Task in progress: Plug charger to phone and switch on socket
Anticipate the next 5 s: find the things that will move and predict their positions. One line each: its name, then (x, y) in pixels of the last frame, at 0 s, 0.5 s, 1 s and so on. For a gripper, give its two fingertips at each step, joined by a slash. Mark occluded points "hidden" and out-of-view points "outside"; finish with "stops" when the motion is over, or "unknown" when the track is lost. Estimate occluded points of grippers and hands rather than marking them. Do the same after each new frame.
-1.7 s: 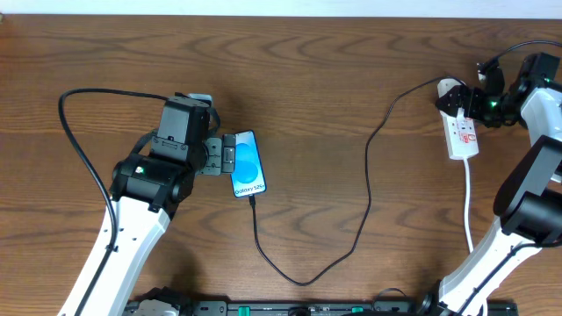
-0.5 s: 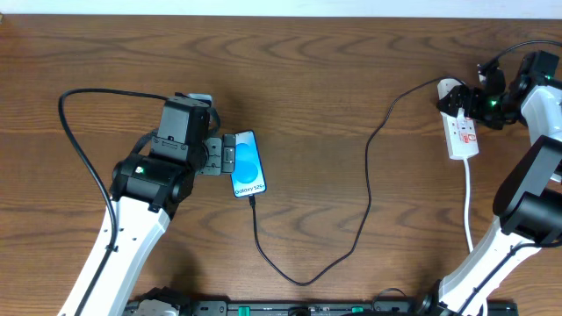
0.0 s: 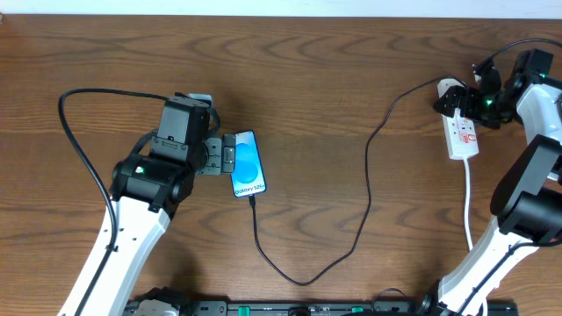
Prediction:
robot's right gripper: (433, 106)/(464, 115) (433, 104)/(464, 113) (432, 104)/(463, 114) (432, 105)/(462, 115) (431, 105)/(461, 116) (432, 104)/(462, 116) (444, 88)/(474, 99) (434, 102)/(464, 113) (433, 105)/(463, 115) (446, 97)/(481, 109) (481, 76)/(523, 93)

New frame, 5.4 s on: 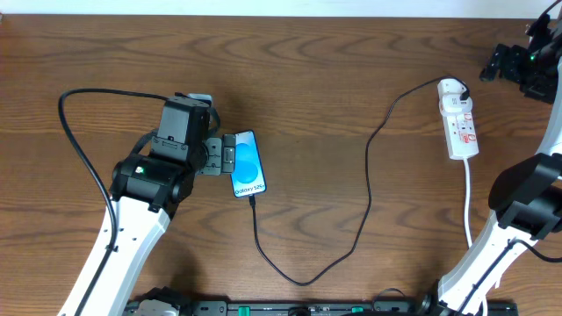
robot's left gripper: (180, 140)/(228, 144) (180, 140)/(228, 144) (180, 142)/(227, 146) (168, 159)/(218, 163) (163, 160)/(214, 164) (161, 156)/(210, 159) (141, 170)/(190, 168) (151, 180)/(197, 178) (152, 179)/(199, 180) (144, 180)/(191, 179) (144, 180)/(191, 179)

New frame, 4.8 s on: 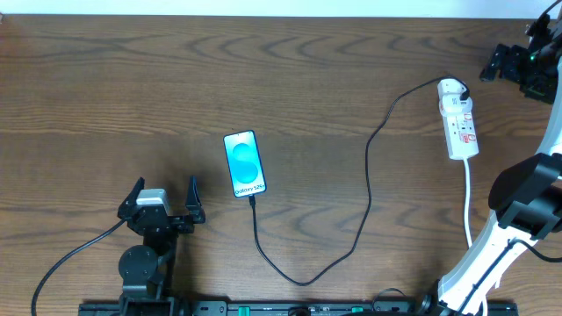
robot's right gripper: (482, 75)/(524, 92) (482, 75)/(524, 92) (482, 75)/(524, 92) (482, 75)/(524, 92) (483, 72)/(526, 89) (479, 52)/(523, 66) (431, 79)/(473, 86) (426, 111)/(471, 116) (426, 154)/(471, 161) (419, 185)/(463, 194) (420, 188)/(465, 196)

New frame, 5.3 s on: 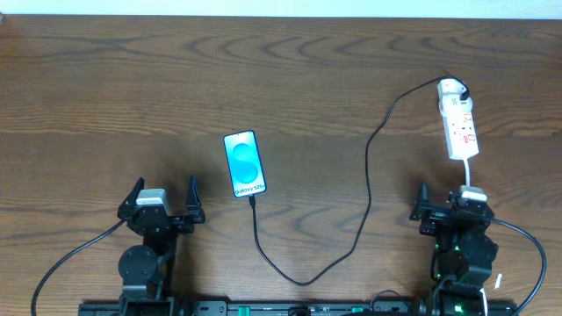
robot's right gripper: (424, 184)/(471, 191) (433, 178)/(483, 186) (433, 178)/(483, 186) (433, 178)/(483, 186) (433, 178)/(483, 186) (431, 178)/(481, 185) (413, 179)/(463, 180) stops

